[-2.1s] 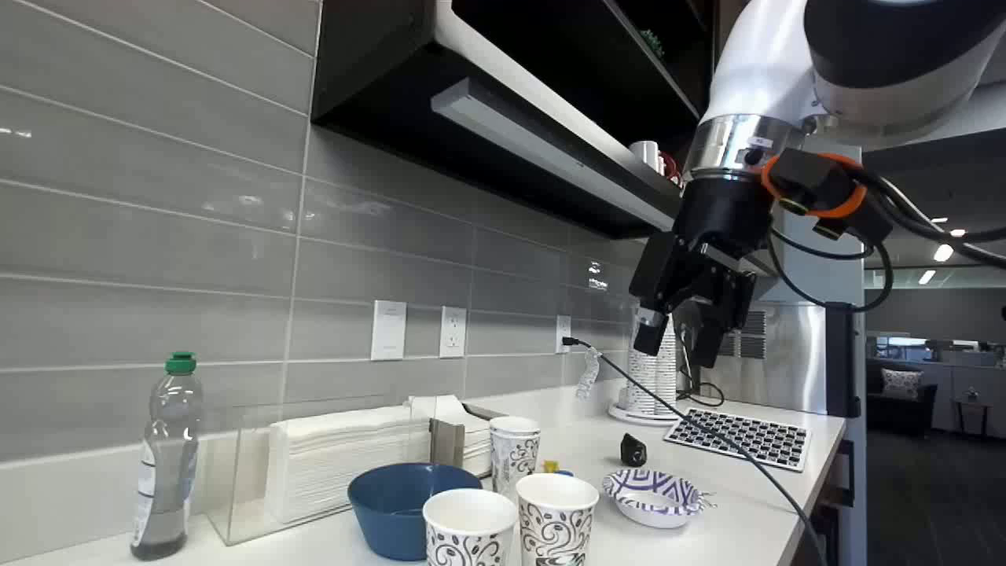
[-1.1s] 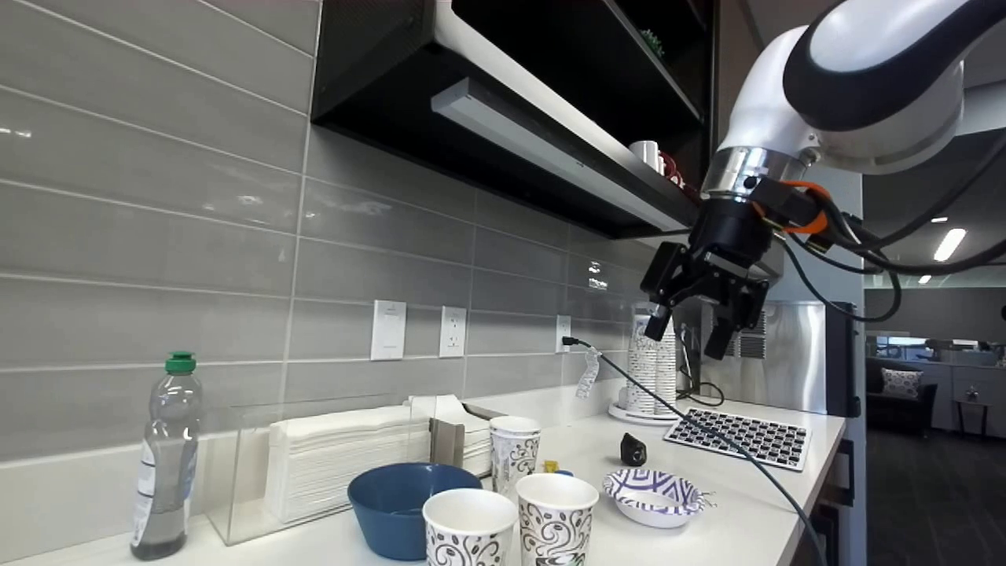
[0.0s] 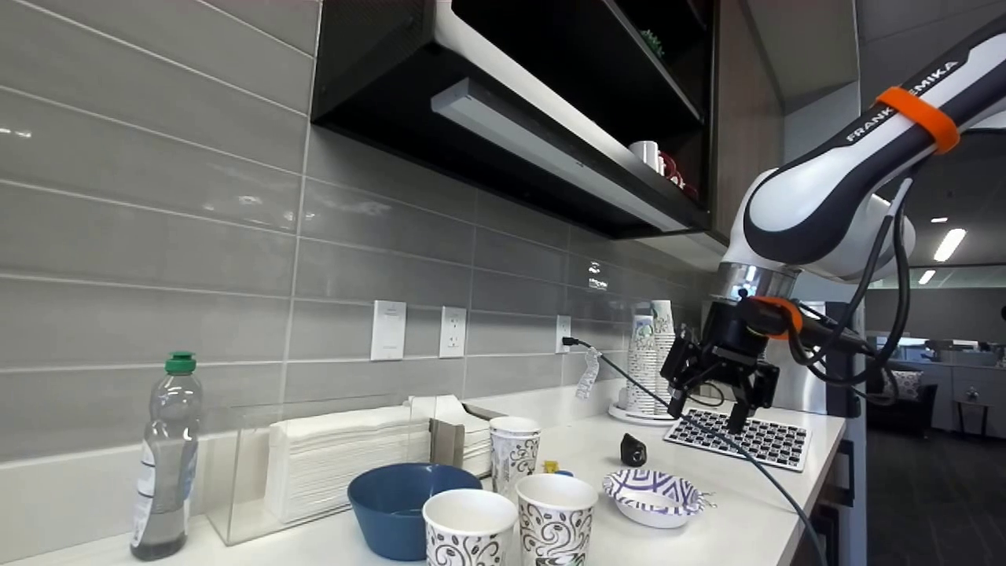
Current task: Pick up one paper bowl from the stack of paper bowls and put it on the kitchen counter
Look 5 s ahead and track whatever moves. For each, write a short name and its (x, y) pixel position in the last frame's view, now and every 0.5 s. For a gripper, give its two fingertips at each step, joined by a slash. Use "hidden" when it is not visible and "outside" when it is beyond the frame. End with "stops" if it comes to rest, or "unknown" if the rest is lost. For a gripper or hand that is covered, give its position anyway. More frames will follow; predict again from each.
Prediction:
purple patterned paper bowl: (652, 497) (652, 497) (652, 497) (652, 497) (649, 496) (648, 499) (652, 506) (648, 507) (639, 502) (630, 497) (628, 496)
purple patterned paper bowl stack: (652, 500) (652, 500) (652, 500) (652, 500) (649, 499) (648, 502) (652, 510) (648, 510) (639, 505) (630, 500) (628, 499)
gripper: (731, 431)/(675, 417) (742, 459)/(690, 451) (736, 476)/(690, 472) (718, 480)/(673, 477) (704, 490)/(667, 488) (689, 494)/(676, 494) (679, 488)/(679, 488) (676, 488)/(676, 488) (684, 502)/(683, 502) (689, 502)/(674, 500) (689, 481)/(643, 469)

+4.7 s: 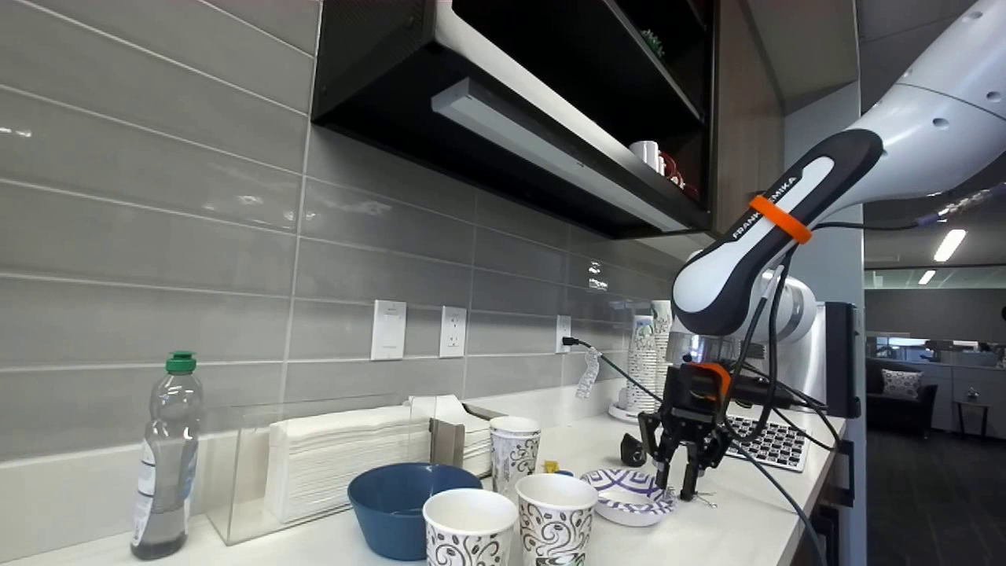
gripper: (687, 491)/(662, 487) (693, 481)/(638, 465) (698, 495)/(639, 477) (681, 498)/(652, 489) (669, 494)/(669, 494) (668, 488)/(668, 488) (673, 486)/(659, 481) (691, 498)/(646, 485) (690, 500)/(638, 487) (672, 495)/(638, 487) (659, 494)/(655, 493)

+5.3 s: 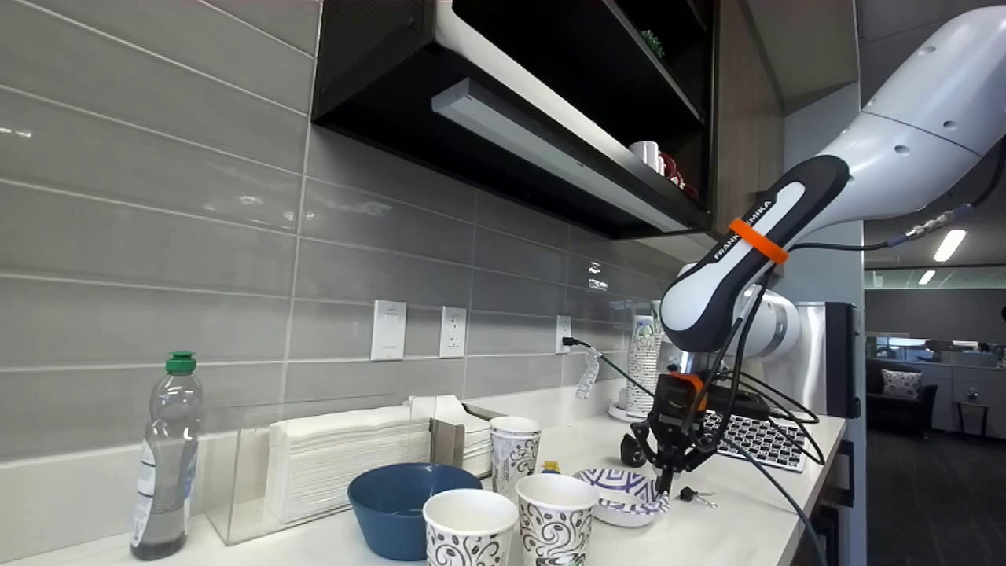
purple patterned paper bowl: (619, 494) (611, 472) (603, 449) (628, 463) (658, 482) (673, 505) (683, 530) (693, 555) stops
gripper: (662, 491)/(661, 491) (656, 477)/(655, 477) (646, 447)/(645, 446) (657, 441)/(656, 441) (699, 467)/(698, 467) (733, 507)/(732, 507) (742, 531)/(740, 530) (745, 518)/(711, 503) (734, 451)/(678, 423) (717, 412)/(662, 388) (712, 404)/(659, 384)

